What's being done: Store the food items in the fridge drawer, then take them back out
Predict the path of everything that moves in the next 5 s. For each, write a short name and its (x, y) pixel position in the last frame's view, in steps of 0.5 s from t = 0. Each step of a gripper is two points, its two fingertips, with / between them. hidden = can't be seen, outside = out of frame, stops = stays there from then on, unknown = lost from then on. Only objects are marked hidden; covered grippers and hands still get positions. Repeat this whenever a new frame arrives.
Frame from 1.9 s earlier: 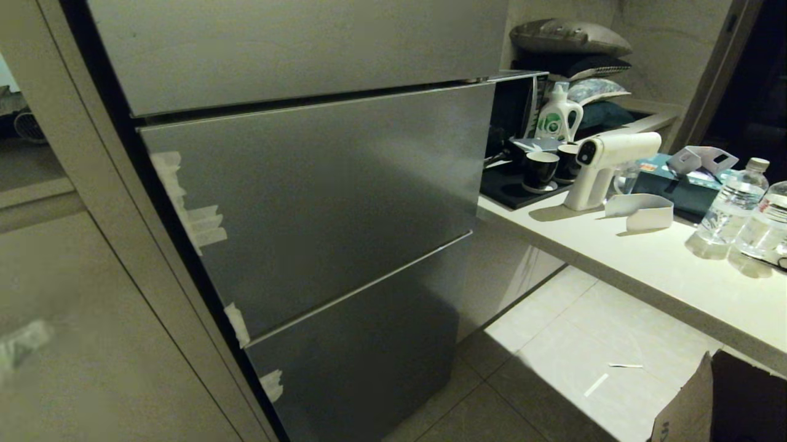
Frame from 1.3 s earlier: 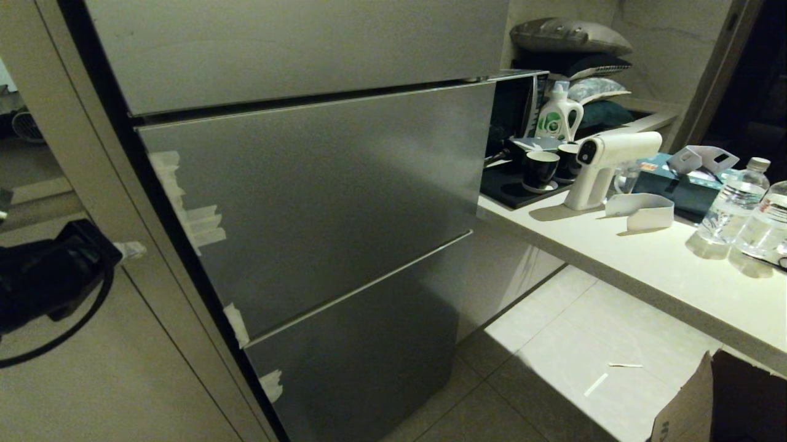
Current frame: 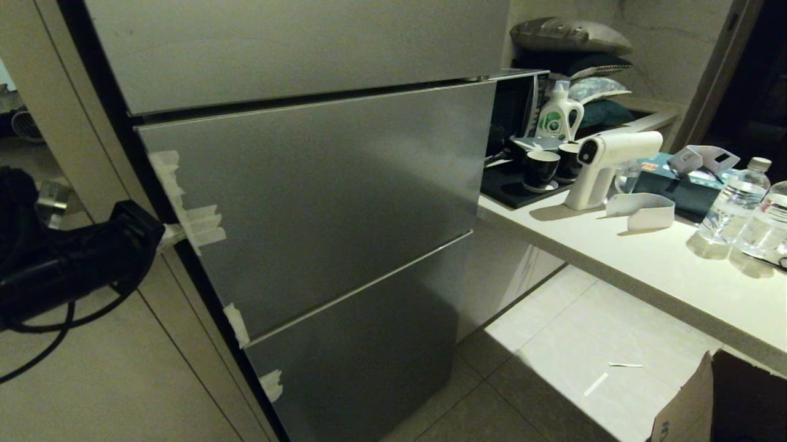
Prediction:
silver fridge door: (330, 200) (330, 200) (330, 200) (330, 200) (330, 200) (330, 200) (331, 202) (333, 205) (335, 213) (347, 227) (416, 247)
left gripper: (186, 235)/(182, 228) (186, 237)/(182, 231) (197, 240)/(192, 235) (151, 243)/(146, 238) (163, 236)/(159, 231) (180, 229)/(176, 223) (188, 233)/(184, 227) (193, 237)/(190, 231) (202, 251)/(198, 244) (214, 280)/(209, 272) (228, 327)/(222, 319)

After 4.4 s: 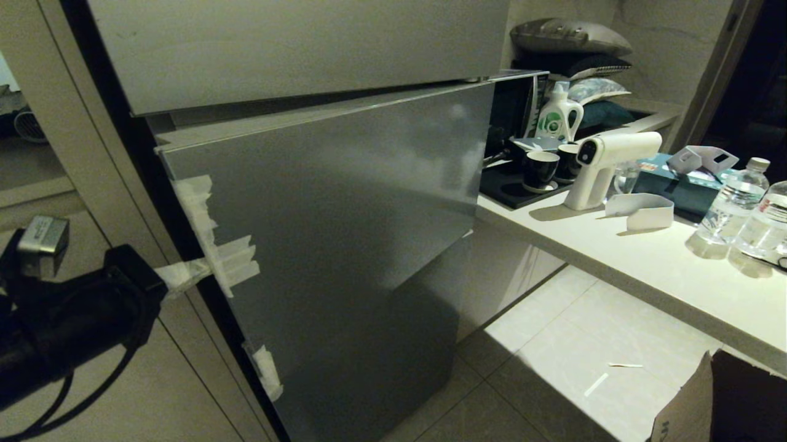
silver fridge door: (338, 222) (382, 244) (603, 255) (627, 226) (627, 213) stops
left gripper: (210, 269)/(205, 262) (228, 323)/(221, 314) (226, 331)/(220, 323) (177, 342)/(172, 332) outside outside outside outside outside outside outside

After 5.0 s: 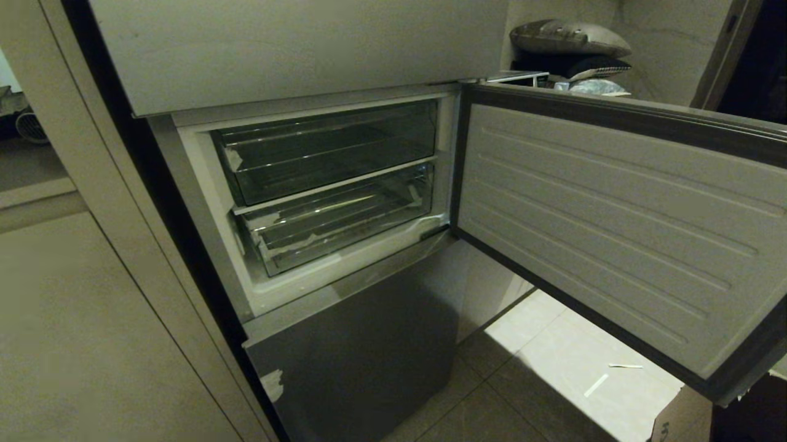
silver fridge door: (625, 216) (663, 219) (722, 234) (770, 287) stops
clear plastic fridge drawer: (339, 220) (395, 215) (513, 219) (625, 233) stops
right gripper: outside outside outside outside outside (734, 343)/(760, 338) (651, 297)/(683, 292) (554, 254)/(596, 248) (523, 242)/(568, 237) (515, 234)/(561, 231) (508, 226)/(554, 224)

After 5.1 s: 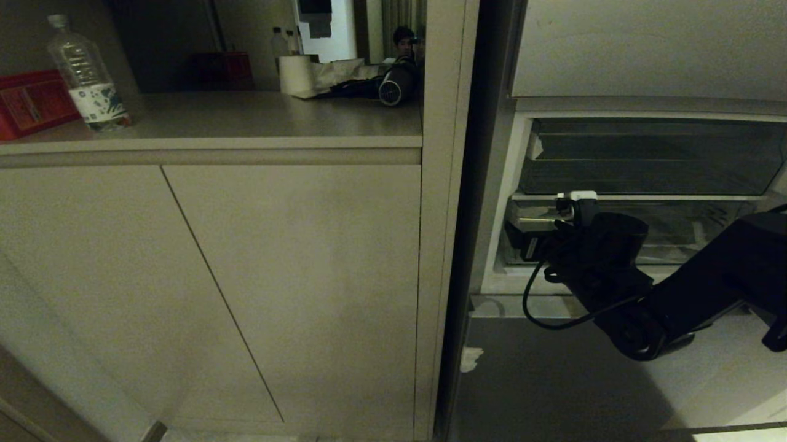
clear plastic fridge drawer: (625, 233) (625, 233) (625, 233) (625, 233) (625, 233) (640, 243) (649, 252) stops
right gripper: (505, 223)/(552, 222) (505, 220)/(549, 220) (504, 217)/(546, 217) (508, 224)/(520, 222) (510, 225)/(520, 223) (521, 240)/(533, 240) (531, 271)/(563, 265) (550, 285)/(603, 279) (571, 237)/(630, 234) (583, 216)/(629, 212) (593, 230)/(623, 225)

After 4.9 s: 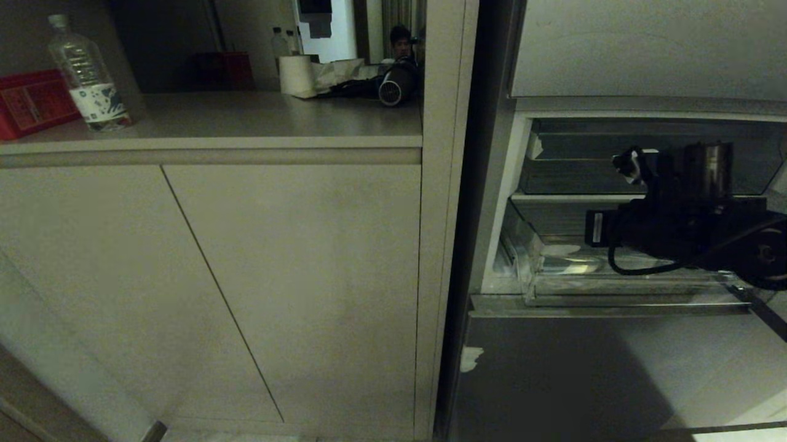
clear plastic fridge drawer: (649, 252) (651, 255) (658, 271) (662, 281) (665, 289) stops
right gripper: (588, 227)/(621, 222) (608, 236)/(630, 231) (633, 261)/(652, 256) (658, 277)/(678, 273) (678, 290)/(698, 286) (676, 274)/(694, 270) (705, 241)/(721, 238) outside outside outside outside

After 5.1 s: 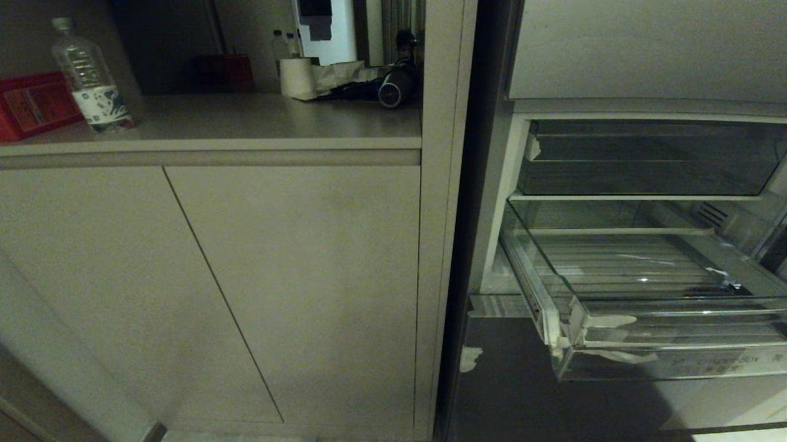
silver fridge door: (770, 287) (768, 283) (742, 223) (694, 220) (646, 216) (607, 214) stops
clear plastic fridge drawer: (665, 291) (660, 290) (588, 275) (502, 272) (417, 269) (348, 266) stops

